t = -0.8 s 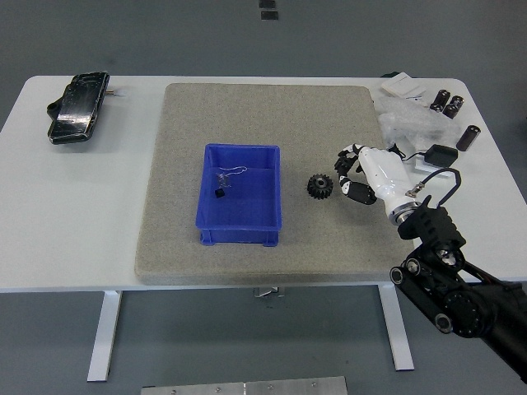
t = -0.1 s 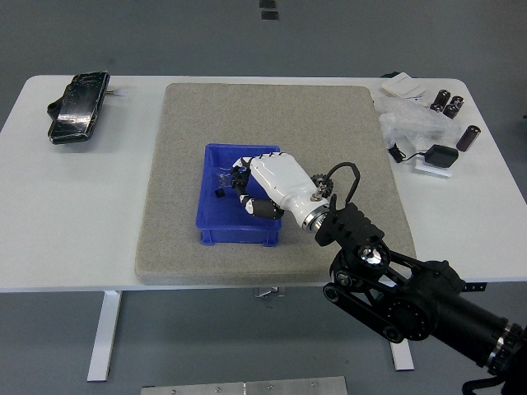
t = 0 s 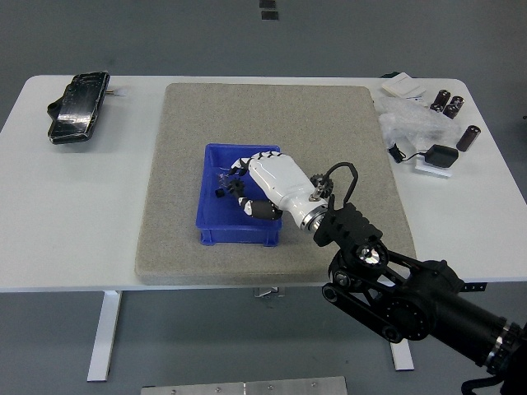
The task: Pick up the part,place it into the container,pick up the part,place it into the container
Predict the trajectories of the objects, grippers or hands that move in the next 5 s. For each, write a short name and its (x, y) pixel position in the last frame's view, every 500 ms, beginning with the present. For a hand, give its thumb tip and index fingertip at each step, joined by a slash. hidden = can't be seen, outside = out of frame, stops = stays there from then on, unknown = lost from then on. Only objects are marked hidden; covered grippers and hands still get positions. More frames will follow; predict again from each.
small black gear: (235, 186) (220, 192) (220, 192) (220, 192) (220, 192) (220, 192) (220, 192) (217, 191) (213, 191) stops
large black gear: (319, 186) hidden (319, 186) (319, 186) (318, 177) (270, 166) (235, 174) (232, 191) (230, 200) (228, 204) (228, 205)
white and black robot hand: (238, 195)/(230, 171) (237, 182)/(246, 132) (306, 184)/(318, 151) (304, 200)/(313, 171) (307, 188)/(311, 163) (265, 178)/(260, 151) (234, 189)/(224, 159) (234, 188)/(230, 153) (277, 163)/(285, 130) (363, 137)/(371, 118) (388, 146)/(395, 117)

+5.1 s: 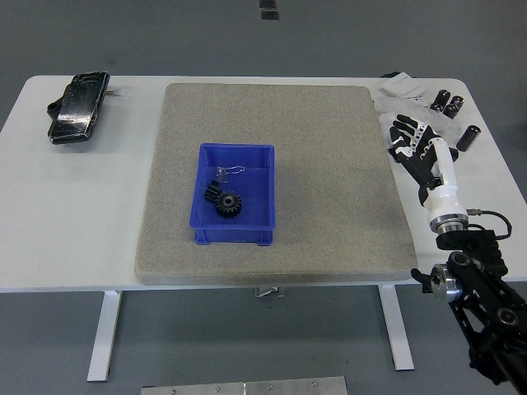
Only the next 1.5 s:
white and black robot hand: (390, 150)/(397, 117) (412, 142)/(407, 113) (412, 141)/(403, 106) (378, 130)/(367, 97)

